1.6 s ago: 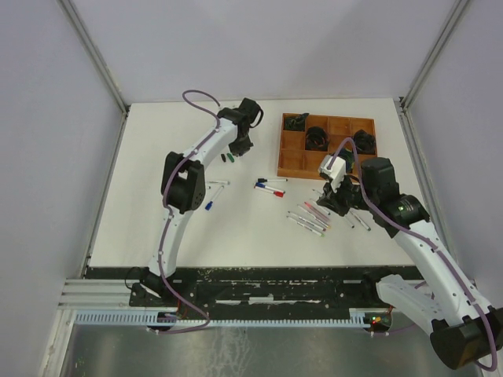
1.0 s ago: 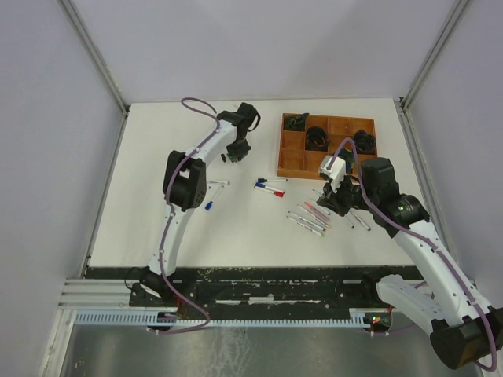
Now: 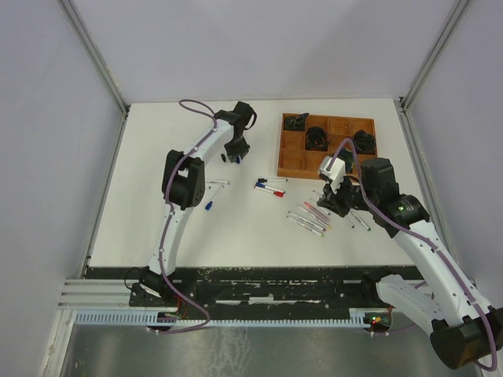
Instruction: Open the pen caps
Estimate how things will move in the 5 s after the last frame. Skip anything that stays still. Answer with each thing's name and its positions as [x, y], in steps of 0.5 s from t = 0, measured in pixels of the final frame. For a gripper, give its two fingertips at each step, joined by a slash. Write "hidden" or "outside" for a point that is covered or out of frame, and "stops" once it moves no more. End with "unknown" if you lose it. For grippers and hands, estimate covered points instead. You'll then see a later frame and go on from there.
uncapped white pen: [326, 196] [337, 197] [355, 198] [364, 202] [362, 198] [359, 204] [357, 209] stops
robot's left gripper: [236, 161]/[241, 158] [233, 135]/[240, 131] [209, 171]/[226, 170] [209, 173]/[228, 173] [209, 173]/[228, 173] [209, 173]/[228, 173] [209, 173]/[228, 173] [206, 173]/[228, 173] [219, 182]/[237, 178] [211, 169]/[234, 168] [209, 182]/[225, 188]
robot's right gripper: [319, 200]/[319, 200] [323, 198]/[323, 198] [357, 203]/[357, 203] [362, 210]/[362, 210] [361, 207]/[362, 206] [360, 209]/[362, 207] [360, 210]/[362, 208] [356, 195]/[359, 193] [333, 190]/[338, 183] [329, 195]/[334, 188] [330, 196]/[335, 189]

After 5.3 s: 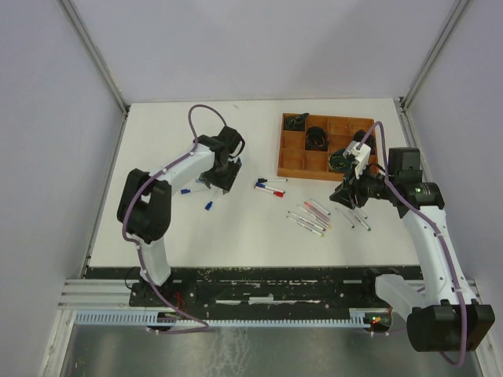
white marker with blue tip: [216, 196] [216, 196] [216, 196] [216, 196] [217, 195] [235, 198] [260, 208] [297, 233] [308, 241] [313, 243] [315, 244]
blue marker cap: [208, 206] [208, 206] [208, 206] [208, 206] [210, 207] [228, 210] [251, 221] [286, 245] [296, 252] [300, 253] [302, 252]
robot's left gripper: [210, 186]/[224, 192] [212, 190]/[222, 195] [211, 194]/[218, 196] [213, 197]/[218, 199] [216, 198]/[216, 198] [219, 193]/[219, 193] [252, 205]/[252, 205] [296, 239]/[296, 239] [306, 243]/[306, 243] [311, 247]/[311, 247] [313, 246]/[313, 246]
robot's right gripper: [330, 196]/[335, 190] [330, 197]/[335, 190] [330, 197]/[335, 190] [330, 197]/[335, 190] [330, 197]/[335, 190] [328, 198]/[333, 191] [319, 229]/[319, 210] [317, 247]/[311, 229] [318, 247]/[310, 233] [317, 244]/[311, 233] [316, 243]/[312, 236]

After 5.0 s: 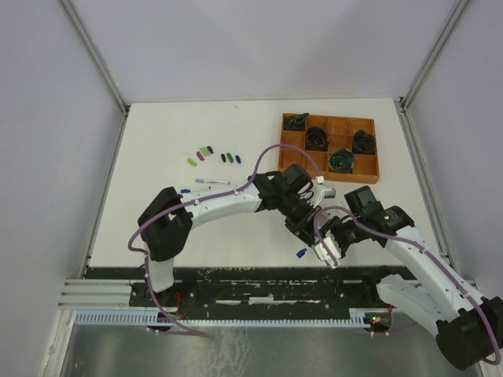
white marker with blue tip: [315, 243] [315, 244] [315, 244] [310, 212] [309, 208] [309, 207] [309, 207] [309, 207] [313, 208] [315, 206] [316, 203]
blue marker cap: [302, 252] [301, 251] [301, 251] [294, 207] [294, 203] [293, 200] hidden hidden hidden hidden hidden
robot's left gripper: [313, 246]/[313, 246] [312, 246]/[313, 247] [293, 228]/[299, 238] [268, 207]/[276, 214] [278, 203]/[285, 201] [287, 197]/[293, 193] [295, 196]/[298, 194] [296, 193]/[296, 193] [301, 194]/[301, 194] [308, 197]/[309, 197] [301, 190]/[302, 190]
robot's right gripper: [316, 243]/[312, 236] [313, 241]/[313, 241] [315, 240]/[315, 240] [311, 215]/[311, 215] [308, 211]/[308, 211] [307, 211]/[307, 211] [307, 211]/[307, 211] [306, 210]/[306, 210] [304, 218]/[307, 207] [305, 216]/[307, 208] [304, 204]/[304, 204]

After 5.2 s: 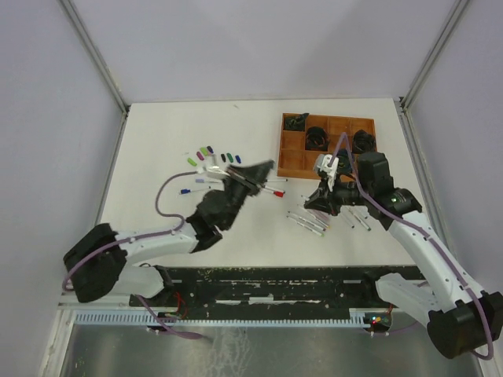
white marker with blue tip: [316, 202] [323, 203] [328, 199] [328, 198] [329, 198] [329, 198] [329, 198] [331, 198] [343, 195] [364, 197] [370, 201]
robot's left gripper: [272, 162]/[272, 162] [236, 141]/[236, 140] [251, 136]/[252, 136] [249, 154]/[249, 154] [248, 156]/[249, 156] [246, 157]/[248, 157] [244, 158]/[247, 157] [243, 157]/[247, 157] [229, 143]/[244, 142] [216, 154]/[236, 155] [218, 151]/[239, 154]
robot's right gripper: [305, 203]/[305, 203] [312, 205]/[312, 205] [318, 199]/[318, 199] [319, 199]/[319, 199] [320, 198]/[320, 198] [320, 199]/[320, 199] [320, 198]/[320, 198] [320, 198]/[320, 198] [336, 193]/[336, 193] [361, 198]/[361, 198] [367, 206]/[367, 206]

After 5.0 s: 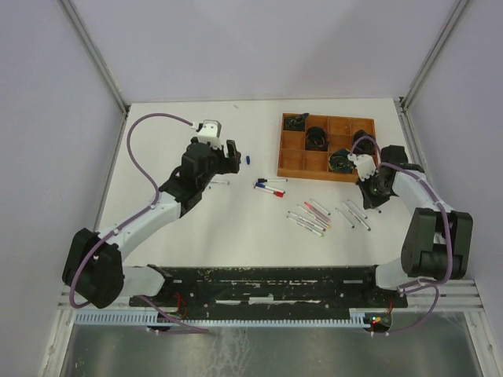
white marker with blue tip: [370, 202] [369, 197] [366, 197] [362, 205] stops
robot's left gripper: [218, 151]/[239, 153] [218, 152]/[240, 155] [219, 153]/[241, 156] [218, 152]/[241, 155] [218, 152]/[242, 156] [219, 153]/[242, 156] [217, 152]/[241, 156] [232, 164]/[250, 163] [252, 189]/[266, 182] [262, 189]/[270, 185] [262, 193]/[269, 190]
robot's right gripper: [367, 206]/[367, 206] [366, 202]/[366, 202] [361, 203]/[362, 202] [360, 205]/[362, 204] [360, 205]/[363, 203] [360, 204]/[363, 202] [354, 190]/[357, 188] [338, 189]/[343, 182] [337, 192]/[343, 184] stops

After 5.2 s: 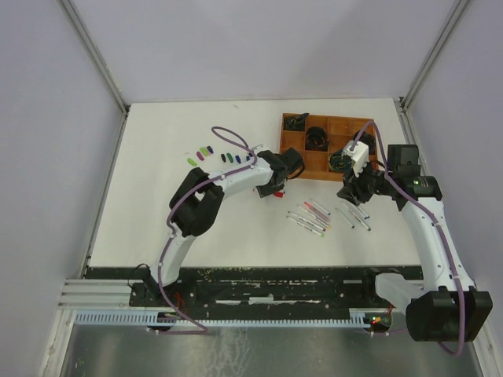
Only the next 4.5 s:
white marker with red cap: [269, 192] [267, 194] [261, 199] [260, 201] [256, 197] [254, 197] [255, 198] [278, 198] [299, 212] [307, 226]
robot's left gripper: [262, 193]/[269, 190] [263, 195]/[269, 192] [257, 199]/[263, 197] [254, 202]/[261, 199] [255, 197]/[255, 197] [254, 197]/[254, 197] [252, 195]/[252, 195] [282, 195]/[282, 195] [302, 211]/[302, 211] [310, 225]/[310, 225]
robot's right gripper: [337, 193]/[344, 185] [337, 194]/[343, 185] [337, 194]/[343, 185] [337, 194]/[343, 185] [337, 194]/[343, 185] [337, 195]/[343, 186] [335, 196]/[341, 187] [327, 217]/[331, 197] [318, 229]/[314, 208] [316, 226]/[312, 214]

